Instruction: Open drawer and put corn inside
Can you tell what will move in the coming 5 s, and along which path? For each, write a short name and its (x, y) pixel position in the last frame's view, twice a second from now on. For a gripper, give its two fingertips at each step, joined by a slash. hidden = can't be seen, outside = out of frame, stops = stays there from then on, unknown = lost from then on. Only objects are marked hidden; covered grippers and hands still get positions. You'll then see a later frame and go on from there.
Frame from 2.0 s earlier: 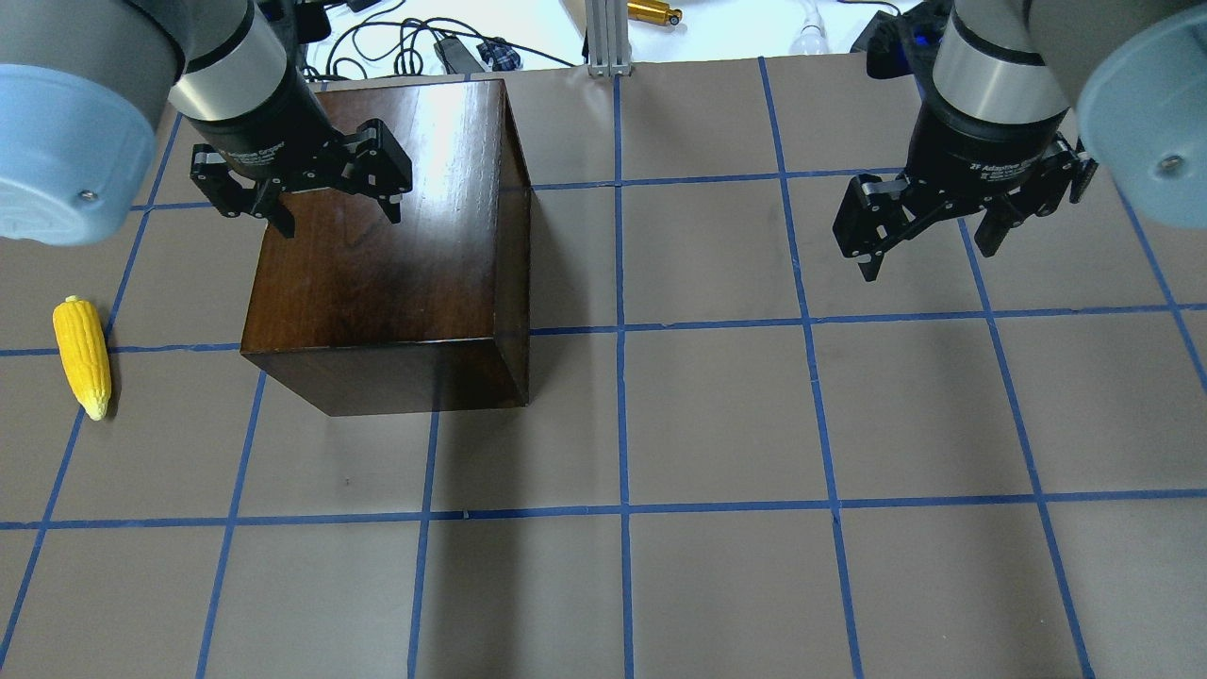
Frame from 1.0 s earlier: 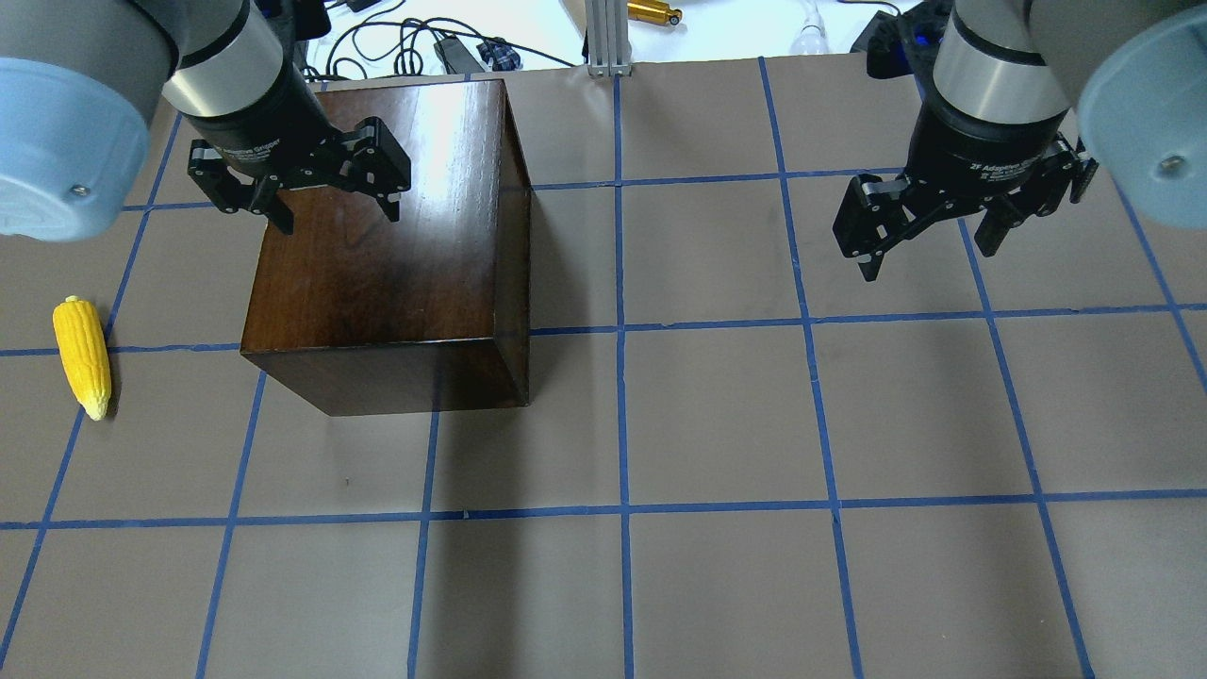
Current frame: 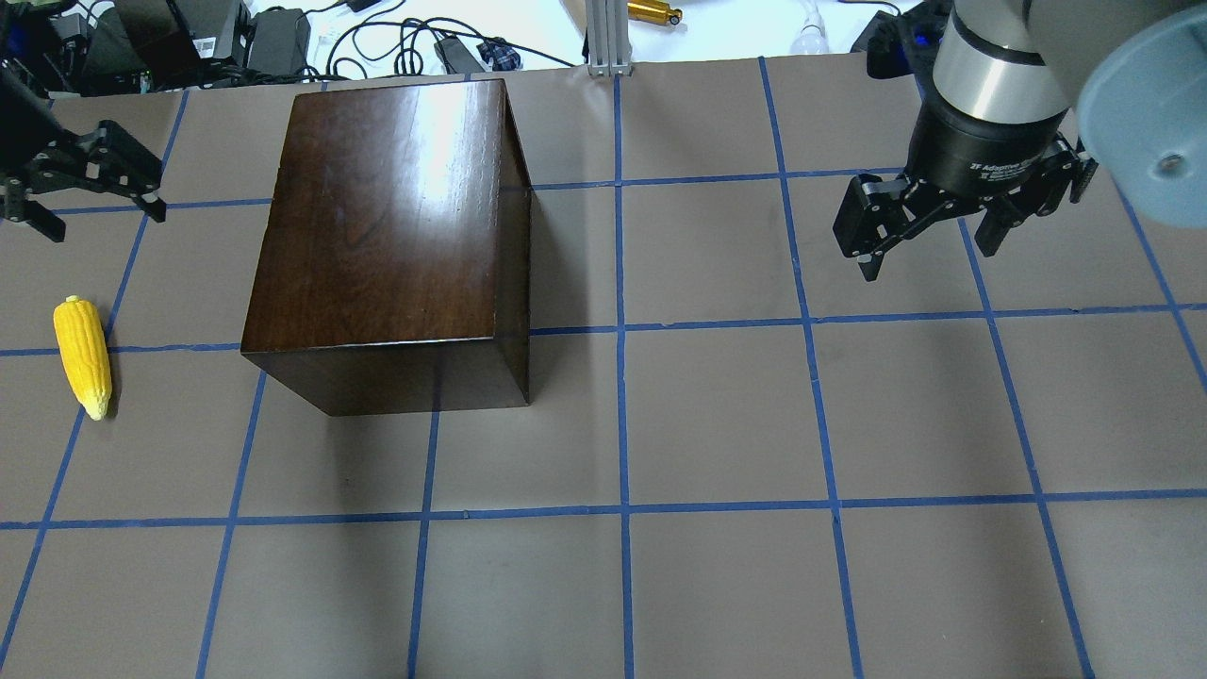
robot's left gripper: (66, 234)/(159, 216) (23, 265)/(108, 249) (75, 262)/(145, 255) (144, 251)/(200, 238) (199, 230)/(245, 211) (233, 238)/(275, 217) (241, 245)/(282, 225) (248, 254)/(288, 233) (251, 260)/(292, 238) (246, 263)/(287, 242) (235, 266)/(278, 246)

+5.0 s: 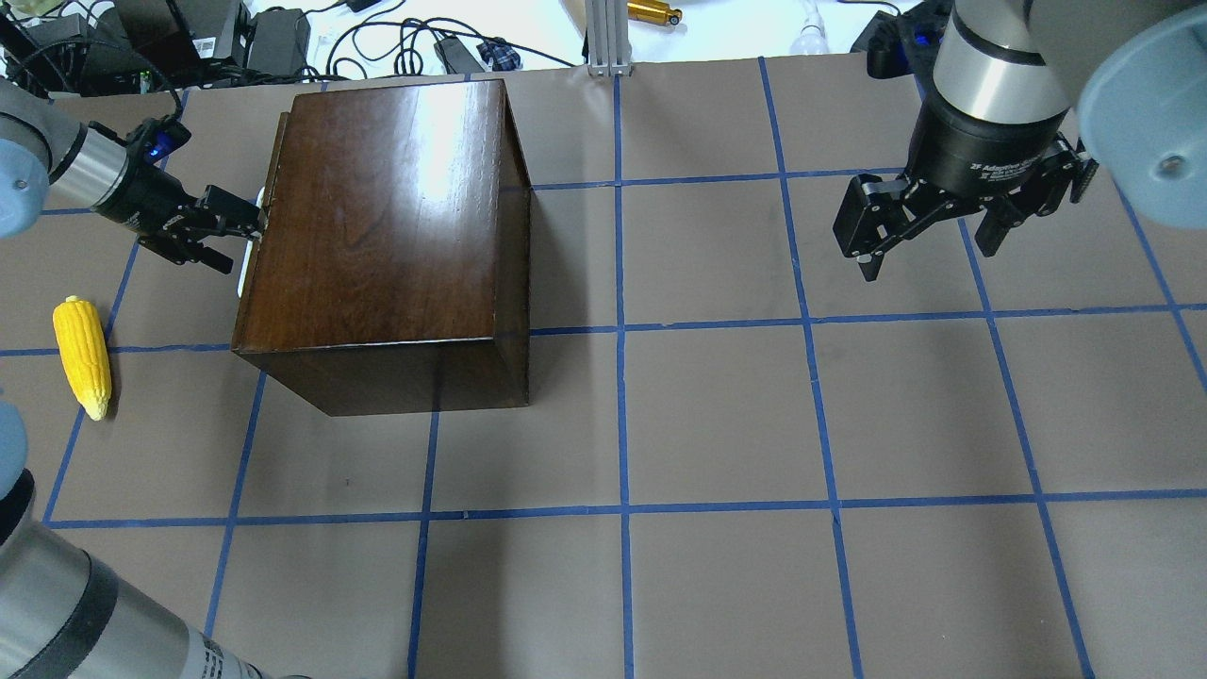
wooden drawer with dark front: (345, 247) (328, 249) (312, 249) (300, 249) (282, 251) (271, 251) (260, 253) stops
robot's left gripper: (234, 266)/(277, 247) (216, 272)/(259, 251) (197, 278)/(241, 258) (180, 283)/(226, 264) (158, 287)/(205, 267) (148, 288)/(195, 267) (127, 294)/(176, 273) (109, 284)/(161, 263) (37, 287)/(100, 271) outside/(60, 281) (14, 300)/(81, 293)

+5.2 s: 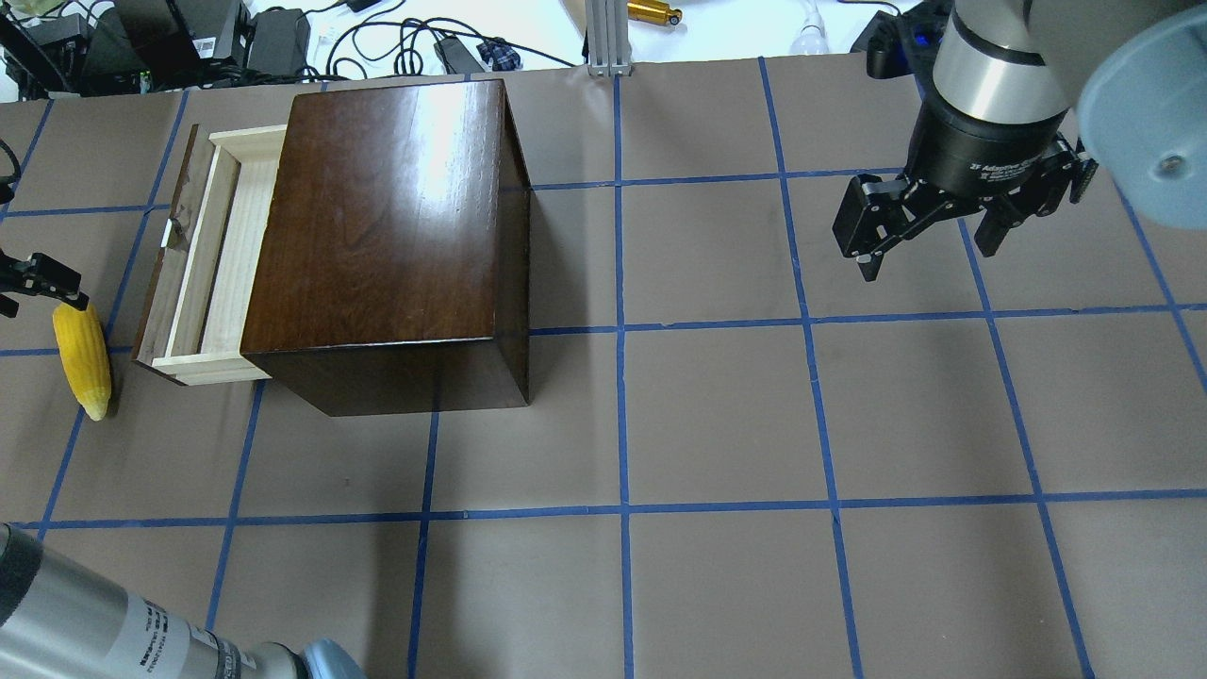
yellow corn cob: (83, 356) (83, 356) (83, 356) (79, 358) (65, 344) (45, 321) (25, 298) (51, 272) (111, 244) (169, 217) (191, 225)
robot's left gripper: (18, 309)/(83, 303) (42, 334)/(102, 326) (64, 347)/(121, 340) (75, 348)/(116, 344) (92, 345)/(99, 345) (93, 344)/(96, 344) (70, 316)/(74, 316) (71, 250)/(74, 250) (147, 215)/(151, 215) (205, 216)/(209, 216) (226, 224)/(230, 224)

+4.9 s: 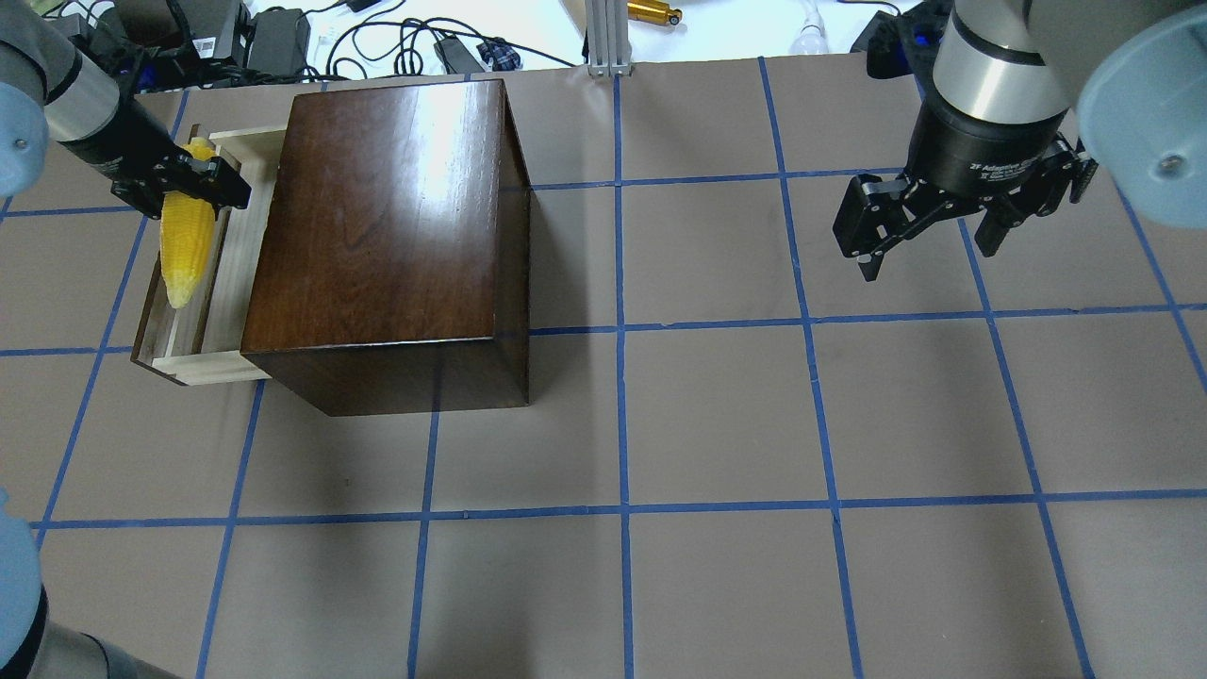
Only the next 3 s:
yellow corn cob: (189, 223) (200, 234) (226, 253) stops
robot's left gripper: (224, 222)/(228, 222) (208, 225)/(243, 220) (180, 218)/(246, 211) (167, 201)/(239, 189) (208, 192)/(296, 175) (280, 201)/(375, 194) (285, 200)/(382, 195)

